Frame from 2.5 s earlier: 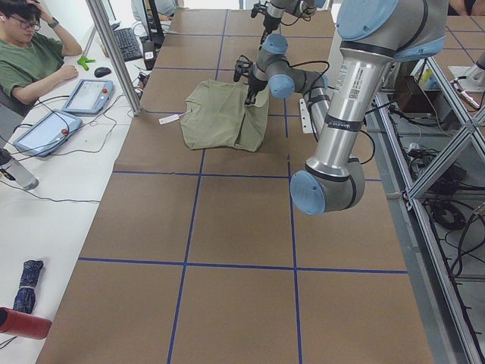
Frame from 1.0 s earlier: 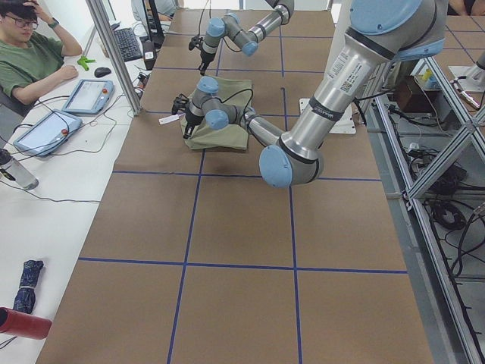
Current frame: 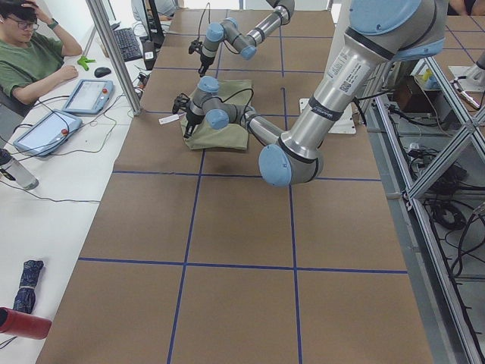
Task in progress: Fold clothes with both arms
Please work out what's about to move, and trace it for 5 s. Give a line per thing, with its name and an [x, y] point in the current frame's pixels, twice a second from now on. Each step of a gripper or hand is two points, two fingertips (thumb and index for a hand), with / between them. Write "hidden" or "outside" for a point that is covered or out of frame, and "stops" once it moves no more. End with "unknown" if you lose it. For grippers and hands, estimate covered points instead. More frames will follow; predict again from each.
olive green shirt: [217, 115] [217, 115] [217, 115] [217, 115] [217, 115] [217, 115] [217, 115] [217, 119] [215, 125] [208, 132] [200, 137]
hand on the left: [31, 11]/[21, 5] [31, 14]/[22, 8] [32, 18]/[22, 11] [33, 19]/[25, 12] [32, 21]/[26, 15] [30, 25]/[26, 19] [28, 29]/[25, 23] stops
robot's left gripper: [186, 137]/[186, 136] [189, 135]/[195, 123] [218, 141]/[221, 125] [233, 146]/[234, 132] [236, 150]/[237, 137] [240, 148]/[240, 139] [241, 148]/[242, 140] [244, 150]/[244, 149] [219, 164]/[219, 164] [172, 169]/[172, 169] [152, 168]/[152, 168]
robot's right gripper: [201, 77]/[202, 76] [201, 76]/[205, 68] [205, 71]/[209, 63] stops

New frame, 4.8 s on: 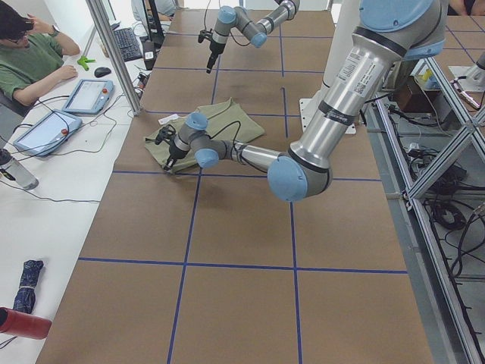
robot's left gripper: [157, 168]/[157, 168] [146, 168]/[150, 163] [157, 161]/[168, 147] [165, 160]/[175, 145] stops
robot's right gripper: [208, 73]/[212, 65] [209, 76]/[214, 69] [202, 93]/[210, 88] [206, 110]/[211, 105] [208, 111]/[211, 107] [209, 111]/[212, 106] [210, 110]/[211, 107] [209, 110]/[211, 107] [210, 110]/[211, 107] [209, 107]/[209, 107] [213, 101]/[213, 101]

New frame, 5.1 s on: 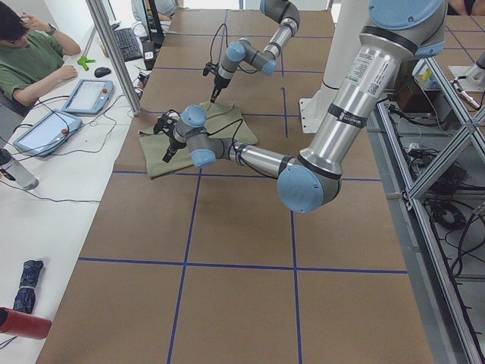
olive green shirt: [195, 139] [207, 127] [214, 122] [219, 118] [224, 115] stops
robot's right gripper: [214, 99]/[214, 99] [225, 93]/[225, 93] [244, 86]/[244, 86] [249, 87]/[249, 86] [247, 89]/[247, 82] [257, 96]/[253, 85] [263, 101]/[259, 92] [262, 100]/[258, 93] [262, 99]/[260, 96] stops

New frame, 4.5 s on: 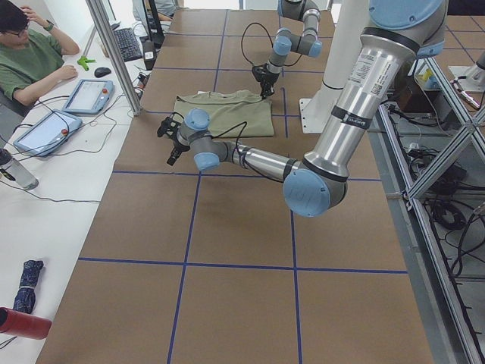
robot's right gripper: [262, 99]/[261, 97] [261, 97]/[261, 97] [261, 93]/[261, 93] [262, 90]/[262, 90] [264, 88]/[264, 86] [252, 91]/[251, 80] [224, 95]/[224, 83] [215, 98]/[214, 85] [215, 99]/[214, 86] [215, 98]/[214, 85] [211, 88]/[209, 75]

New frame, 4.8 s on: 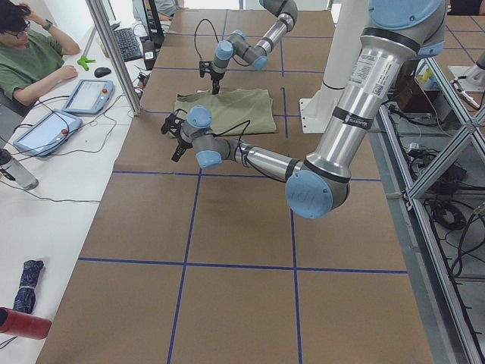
robot's left gripper: [176, 158]/[186, 143] [176, 154]/[187, 139] [195, 136]/[200, 118] [236, 124]/[236, 106] [261, 126]/[255, 110] [269, 130]/[263, 117] [273, 132]/[267, 119] stops
robot's right gripper: [213, 93]/[211, 80] [207, 79]/[205, 67] [213, 68]/[214, 61] [222, 58]/[226, 56] [226, 59]/[232, 58] [228, 59]/[234, 59] stops

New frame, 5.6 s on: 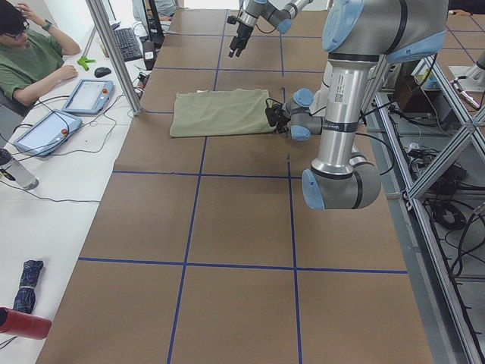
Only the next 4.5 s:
hand on the left: [23, 16]/[15, 8] [25, 12]/[20, 5] [27, 10]/[23, 3] [29, 9]/[25, 2] [31, 8]/[27, 2] [29, 16]/[24, 8] [26, 25]/[20, 16] [25, 30]/[19, 21] stops
robot's left gripper: [275, 131]/[270, 119] [271, 123]/[271, 122] [268, 119]/[268, 119] [268, 119]/[268, 118] [268, 118]/[268, 118] [268, 117]/[268, 116] [268, 116]/[268, 116] [268, 116]/[268, 116] [268, 116]/[268, 116] [270, 106]/[270, 106]
robot's right gripper: [229, 58]/[236, 57] [231, 61]/[237, 60] [251, 76]/[259, 73] [262, 90]/[270, 85] [261, 94]/[268, 90] [259, 96]/[266, 91] [259, 97]/[266, 92] [260, 99]/[264, 97] [259, 98]/[260, 98] [262, 86]/[263, 86]

